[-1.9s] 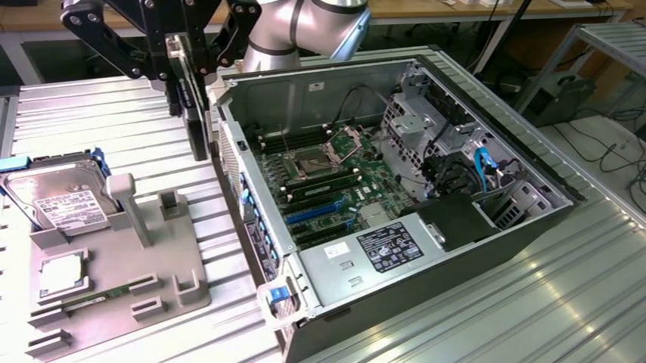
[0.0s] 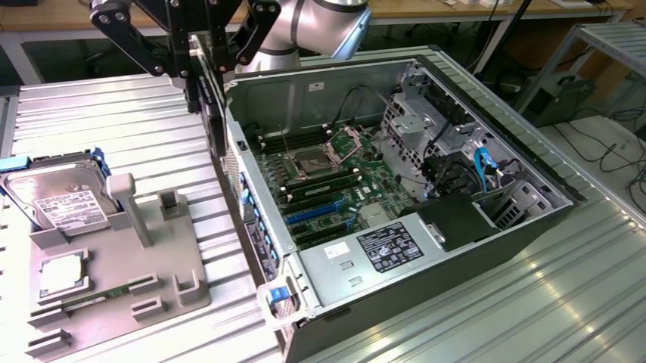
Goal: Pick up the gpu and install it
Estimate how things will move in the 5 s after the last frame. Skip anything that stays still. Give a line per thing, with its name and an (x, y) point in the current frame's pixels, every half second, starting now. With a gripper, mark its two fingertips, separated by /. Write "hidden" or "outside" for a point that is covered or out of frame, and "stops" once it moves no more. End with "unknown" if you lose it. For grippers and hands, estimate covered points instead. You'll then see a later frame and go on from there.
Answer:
graphics card with black fan: (210, 97) (215, 96) (221, 95) (226, 94) (232, 94) (237, 93) (241, 93) (246, 92) (250, 92) (254, 91) (258, 91)
gripper: (218, 105)/(198, 108) (223, 104)/(203, 107) (227, 103)/(208, 107) (232, 103)/(213, 106) (237, 102)/(218, 105) (242, 101)/(224, 104) (246, 100)/(227, 104) (249, 100)/(231, 103) (253, 99)/(235, 102) (256, 99)/(238, 102) (260, 98)/(242, 101)

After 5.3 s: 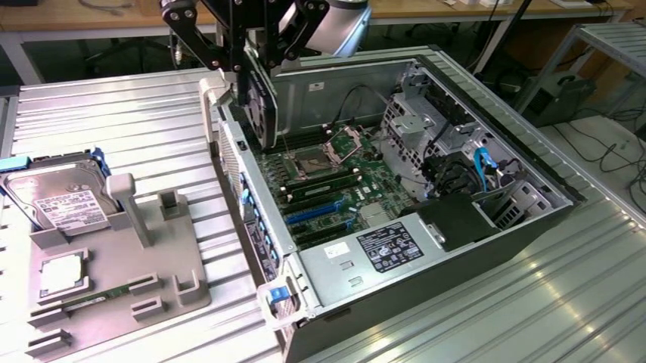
graphics card with black fan: (260, 91) (264, 90) (267, 90) (272, 89) (277, 88) (280, 88) (283, 87) (286, 87) (289, 86) (292, 86) (295, 85)
gripper: (261, 98)/(244, 101) (264, 98)/(247, 101) (267, 97)/(250, 100) (271, 97)/(254, 100) (275, 96)/(258, 99) (279, 95)/(262, 98) (282, 95)/(265, 98) (285, 94)/(268, 97) (288, 94)/(271, 97) (291, 94)/(274, 97) (293, 93)/(276, 96)

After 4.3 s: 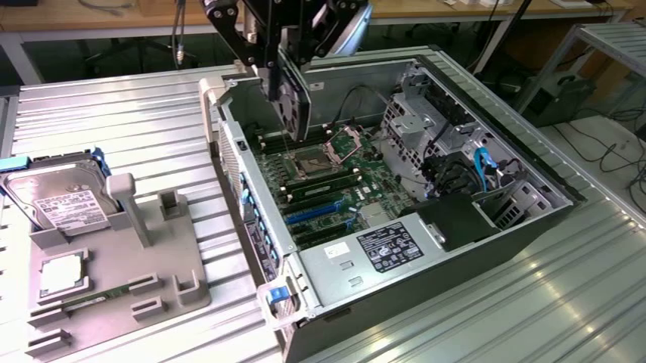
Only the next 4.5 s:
graphics card with black fan: (291, 86) (294, 85) (297, 85) (300, 85) (305, 84) (311, 83) (318, 82) (323, 80) (329, 78) (334, 76)
gripper: (290, 94)/(273, 97) (292, 93)/(276, 96) (295, 93)/(278, 96) (298, 93)/(281, 95) (301, 92)/(285, 95) (308, 91)/(292, 94) (314, 89)/(299, 92) (319, 86)/(304, 89) (325, 83)/(310, 86) (328, 82)/(313, 85)

